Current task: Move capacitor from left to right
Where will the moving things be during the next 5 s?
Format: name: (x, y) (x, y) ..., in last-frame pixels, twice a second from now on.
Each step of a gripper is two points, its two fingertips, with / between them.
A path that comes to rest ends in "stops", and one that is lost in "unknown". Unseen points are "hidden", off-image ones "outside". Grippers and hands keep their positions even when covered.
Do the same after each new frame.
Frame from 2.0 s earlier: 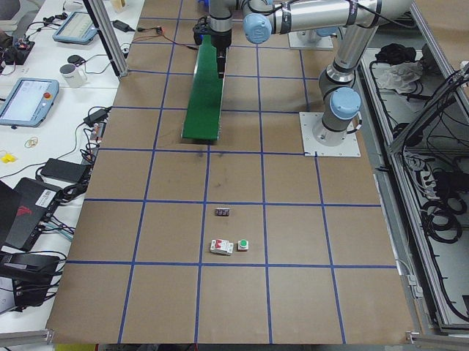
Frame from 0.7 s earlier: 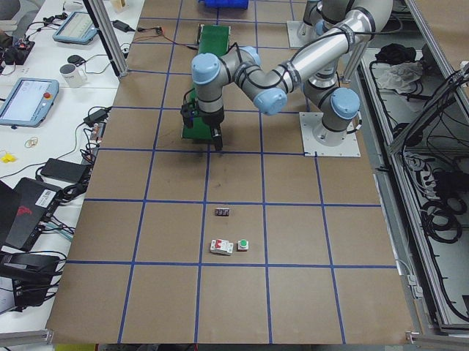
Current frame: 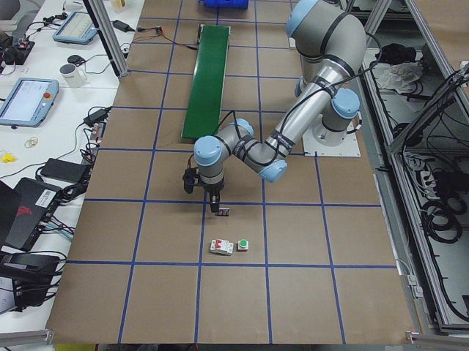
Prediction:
dark cylindrical capacitor: (222, 212) (222, 212) (222, 212) (222, 211) (216, 187) (207, 158) (200, 131) (199, 129) (198, 126) (199, 119) (200, 112)
black two-finger gripper: (215, 212)/(215, 203) (217, 218)/(218, 207) (219, 221)/(219, 210) (219, 218)/(220, 209) (213, 193)/(213, 186) (205, 163)/(205, 156) (197, 135)/(198, 129) (196, 132)/(197, 126) (194, 129)/(196, 123) (201, 113)/(202, 106) (209, 94)/(209, 87)

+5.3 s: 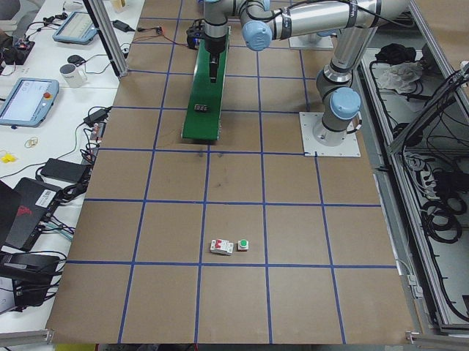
dark cylindrical capacitor: (201, 108) (202, 101) (203, 94) (204, 87) (205, 80) (206, 74) (207, 67) (208, 61) (209, 56) hidden hidden

